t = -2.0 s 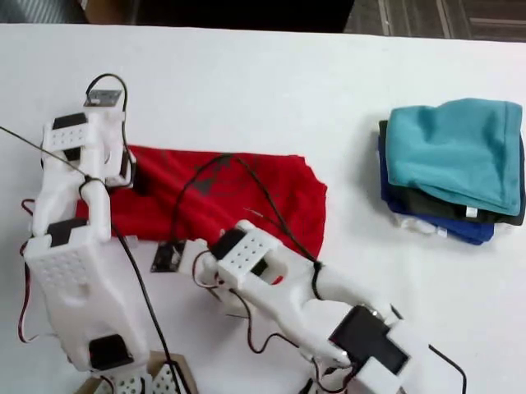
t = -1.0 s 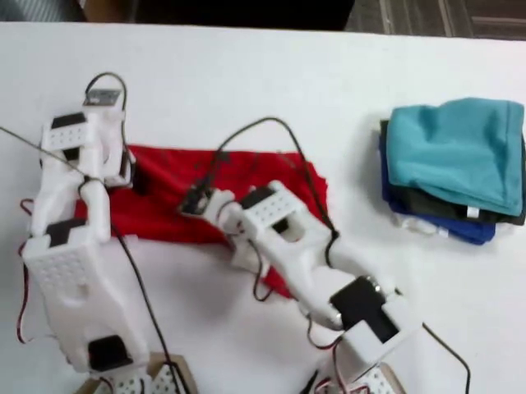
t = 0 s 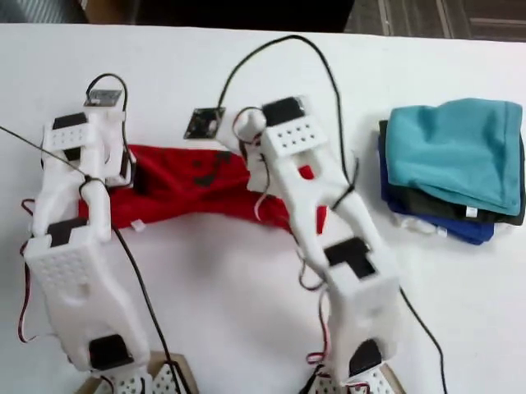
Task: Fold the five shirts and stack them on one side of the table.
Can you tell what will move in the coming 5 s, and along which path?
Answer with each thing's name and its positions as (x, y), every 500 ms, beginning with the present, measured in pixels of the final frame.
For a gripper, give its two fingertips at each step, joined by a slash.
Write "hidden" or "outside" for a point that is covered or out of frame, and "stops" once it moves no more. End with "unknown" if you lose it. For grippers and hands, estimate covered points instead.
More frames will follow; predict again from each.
right gripper: (271, 185)/(277, 181) (263, 167)/(271, 163) (278, 155)/(295, 146) (281, 170)/(299, 158) (284, 177)/(301, 165) (287, 154)/(297, 148) (281, 156)/(292, 149) (279, 181)/(293, 171) (290, 183)/(300, 175) (300, 167)/(307, 162) (294, 160)/(304, 153)

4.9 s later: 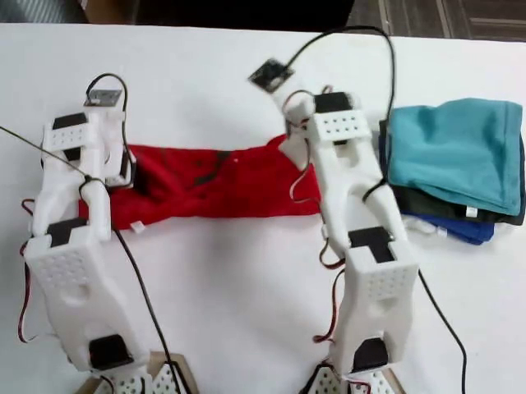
left gripper: (143, 193)/(134, 192) (143, 193)/(134, 192) (143, 193)/(134, 192) (143, 193)/(134, 192) (143, 193)/(134, 192) (143, 193)/(134, 192) (143, 193)/(134, 192) (143, 193)/(134, 192) (140, 183)/(130, 183) (120, 182)/(107, 183) (100, 193)/(78, 194)
right gripper: (297, 157)/(307, 149) (282, 175)/(292, 167) (267, 193)/(277, 184) (244, 198)/(255, 188) (231, 193)/(241, 184) (227, 194)/(236, 186) (226, 194)/(234, 186) (221, 197)/(229, 190) (256, 176)/(266, 169) (290, 174)/(300, 166) (312, 195)/(323, 187)

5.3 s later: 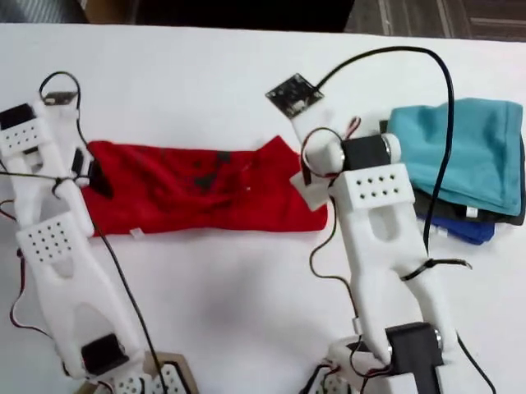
red shirt: (202, 189) (204, 188) (139, 193) (168, 190) (193, 188) (198, 188) stops
left gripper: (112, 196)/(81, 198) (104, 195)/(95, 196) (30, 198)/(23, 200) (112, 170)/(104, 170) (198, 173)/(190, 170) (156, 173)/(146, 172) (82, 173)/(69, 174) (23, 172)/(7, 176) outside outside outside
right gripper: (316, 204)/(327, 196) (316, 204)/(327, 196) (343, 245)/(353, 238) (344, 293)/(355, 286) (350, 292)/(361, 285) (341, 276)/(352, 268) (328, 256)/(341, 247) (311, 235)/(325, 224) (282, 207)/(295, 198) (253, 179)/(264, 171) (234, 157)/(242, 151)

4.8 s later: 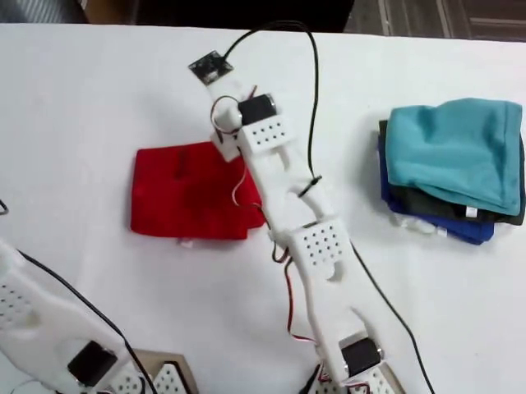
right gripper: (235, 163)/(246, 155) (231, 144)/(238, 140) (242, 158)/(253, 151) (240, 173)/(258, 163) (238, 189)/(264, 176) (235, 196)/(263, 181) (250, 186)/(276, 174) (256, 181)/(281, 171) (243, 185)/(271, 176) (242, 196)/(269, 188) (247, 201)/(268, 194)

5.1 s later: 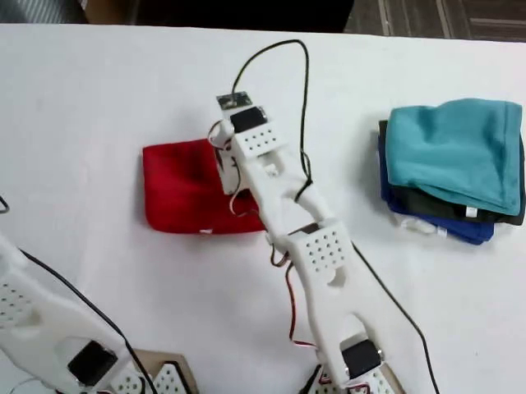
red shirt: (207, 185) (208, 186) (210, 188) (272, 129) (345, 93) (420, 99) (412, 99) (393, 118) (416, 130) (441, 136) (446, 137)
right gripper: (248, 202)/(267, 195) (251, 203)/(261, 198) (256, 203)/(264, 198) (294, 158)/(301, 153) (372, 133)/(380, 129) (449, 139)/(457, 137) (445, 143)/(453, 140) (426, 158)/(435, 155) (448, 160)/(457, 158) (479, 164)/(487, 161) (488, 159)/(500, 157)

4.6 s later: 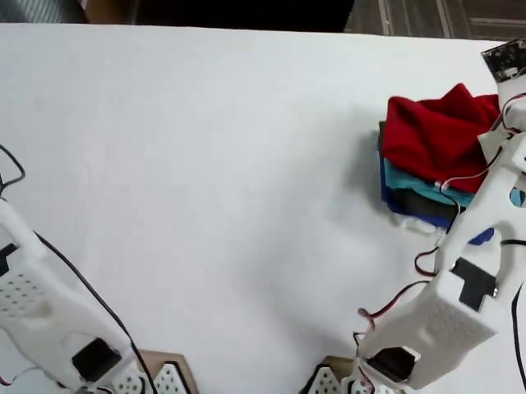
right gripper: (485, 165)/(493, 163) (489, 158)/(501, 156) (492, 150)/(510, 150) (487, 149)/(507, 149) (468, 155)/(490, 155) (460, 155)/(482, 155) (471, 144)/(489, 146) (482, 133)/(496, 136) (481, 135)/(495, 138) (479, 137)/(493, 141) (478, 140)/(491, 143)

